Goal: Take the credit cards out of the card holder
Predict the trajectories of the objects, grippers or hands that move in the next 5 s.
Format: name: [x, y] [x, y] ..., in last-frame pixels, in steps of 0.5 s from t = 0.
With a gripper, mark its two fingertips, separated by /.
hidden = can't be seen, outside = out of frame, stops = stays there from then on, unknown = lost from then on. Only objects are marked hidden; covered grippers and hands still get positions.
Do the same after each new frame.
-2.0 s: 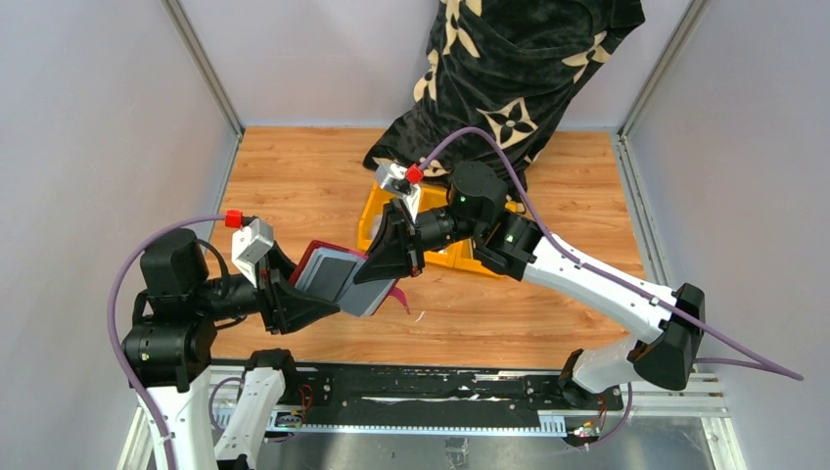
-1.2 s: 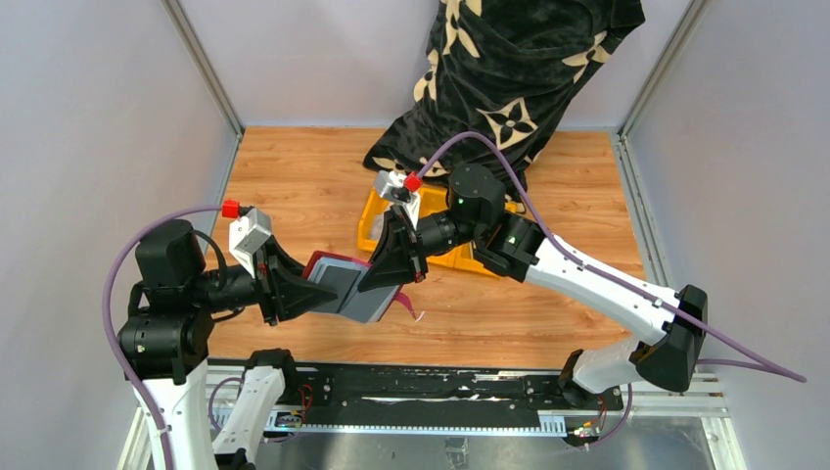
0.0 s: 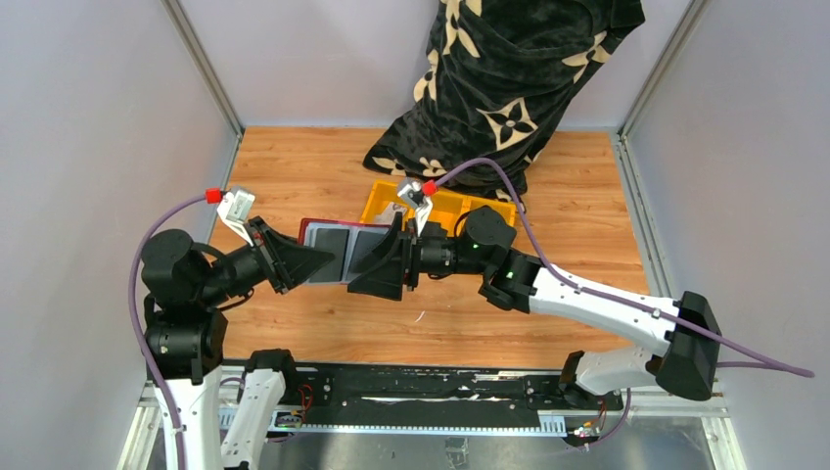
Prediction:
black credit card: [328, 253] [327, 252] [326, 251] [322, 249] [326, 255] [333, 266] [338, 271] [339, 269] [340, 270] [338, 265] [334, 264]
robot's right gripper: [348, 284]/[350, 268] [345, 281]/[348, 265] [339, 269]/[343, 256] [332, 260]/[331, 256] [334, 262]/[334, 262] [345, 275]/[345, 275] [355, 281]/[352, 277] [350, 277]/[350, 277] [358, 278]/[358, 278] [355, 275]/[351, 270] [345, 270]/[345, 270]

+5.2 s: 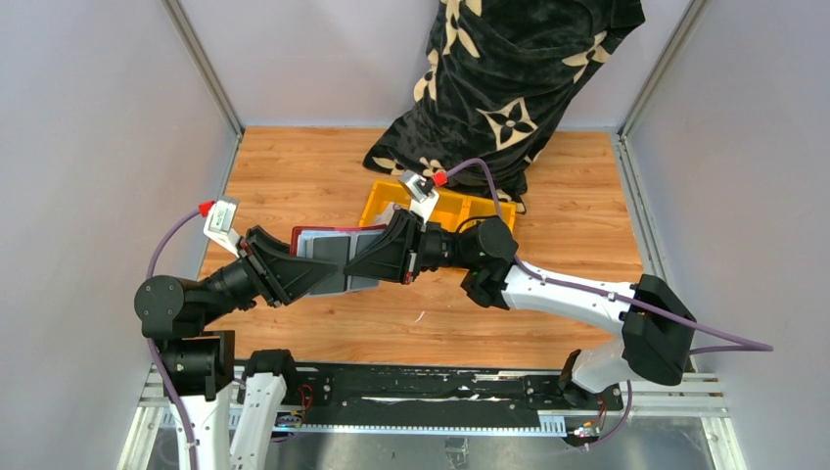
black credit card: [332, 264] [338, 265] [345, 265] [346, 263] [349, 264] [367, 257] [424, 220] [438, 216] [433, 226] [429, 232] hidden
dark grey credit card with chip: hidden hidden hidden hidden hidden hidden [334, 263] [334, 262] [335, 266] [336, 273] [338, 280]
robot's right gripper: [344, 269]/[344, 269] [351, 268]/[351, 268] [358, 269]/[358, 269] [363, 272]/[359, 267] [353, 264]/[352, 263] [364, 264]/[364, 264] [438, 212]/[438, 212] [444, 218]/[444, 218] [431, 218]/[431, 218] [424, 199]/[447, 202] [402, 211]/[401, 188]

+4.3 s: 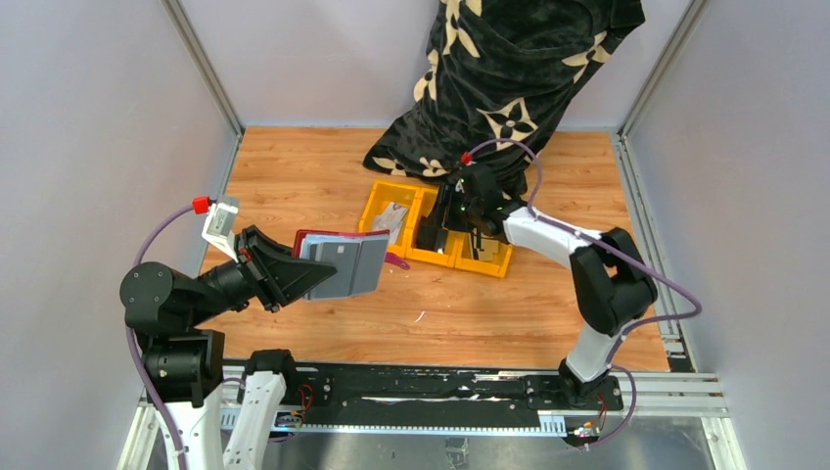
red card holder: [340, 264] [343, 271] [346, 278] [346, 279] [345, 278] [343, 274] [346, 278] [342, 284] [345, 286] [340, 283] [335, 279]
dark grey credit card with chip: [336, 270] [337, 277] [338, 284] [339, 285] [340, 282] [340, 276] [342, 278] [337, 286] [337, 288] [332, 286] [327, 284]
robot's left gripper: [334, 261]/[335, 264] [335, 269]/[336, 272] [338, 276]/[338, 279] [338, 282]/[338, 286] [329, 268]/[337, 285] [328, 273]/[337, 291] [331, 275]/[338, 293] [332, 268]/[338, 286] [330, 267]/[337, 286] [310, 261]/[324, 276] [315, 265]/[325, 277]
robot's right gripper: [426, 220]/[443, 223] [420, 180]/[430, 165] [391, 264]/[375, 230] [373, 293]/[365, 274] [360, 264]/[360, 263] [356, 270]/[356, 269] [354, 275]/[354, 274] [353, 278]/[353, 277] stops

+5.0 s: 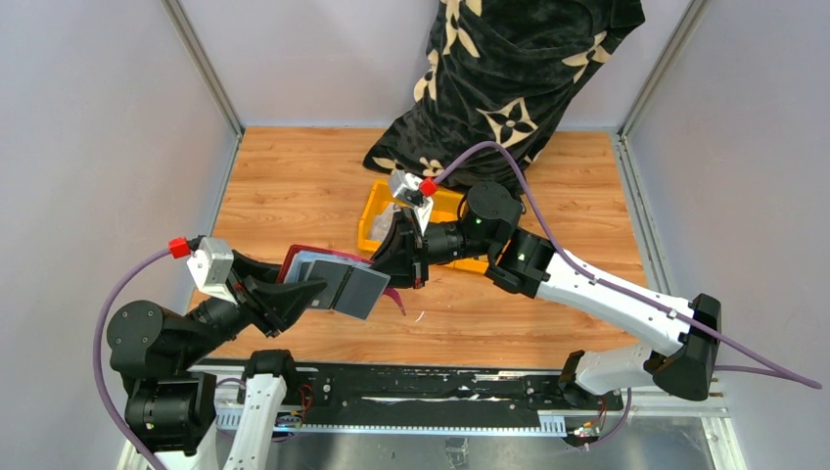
red card holder: [335, 279] [340, 275] [345, 270] [344, 268] [346, 271] [349, 274] [345, 268] [340, 261] [331, 256] stops
dark grey credit card with chip: [327, 284] [330, 278] [333, 272] [333, 274] [335, 277] [337, 280] [335, 274] [334, 266] stops
robot's left gripper: [316, 266]/[325, 278] [331, 278]/[333, 281] [336, 267]/[337, 269] [337, 270]/[338, 272] [339, 274]/[339, 276] [340, 270]/[342, 278] [340, 271]/[341, 273] [338, 260]/[338, 262] [336, 257]/[337, 259] [334, 258]/[335, 261] [336, 262]/[338, 269]
robot's right gripper: [354, 283]/[354, 282] [357, 284]/[356, 281] [386, 254]/[387, 226] [388, 260]/[384, 229] [364, 276]/[362, 272] [364, 275]/[363, 274] [383, 269]/[379, 247] [369, 271]/[367, 252] [350, 279]/[348, 265] [341, 273]/[339, 268] [342, 269]/[342, 269]

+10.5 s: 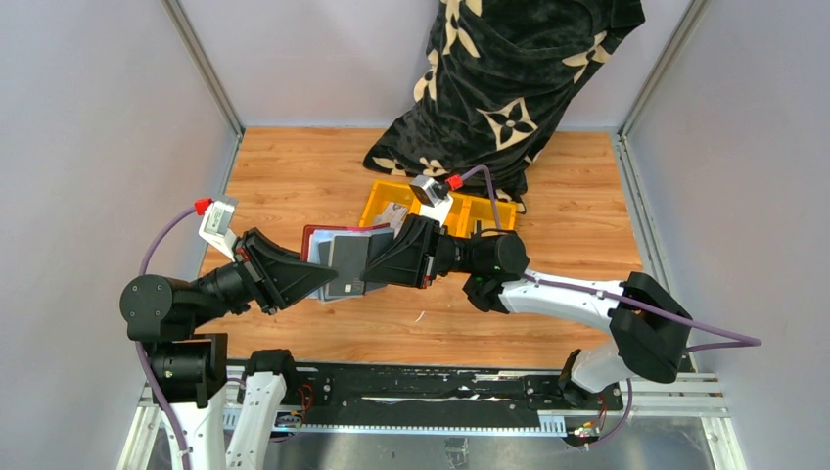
robot's right gripper: [361, 273]/[361, 273] [365, 274]/[365, 274] [364, 265]/[361, 264] [365, 263]/[365, 263] [370, 263]/[370, 263] [375, 264]/[369, 259] [362, 262]/[361, 262] [366, 265]/[366, 265] [374, 267]/[374, 267] [378, 269]/[378, 269] [381, 268]/[381, 268]

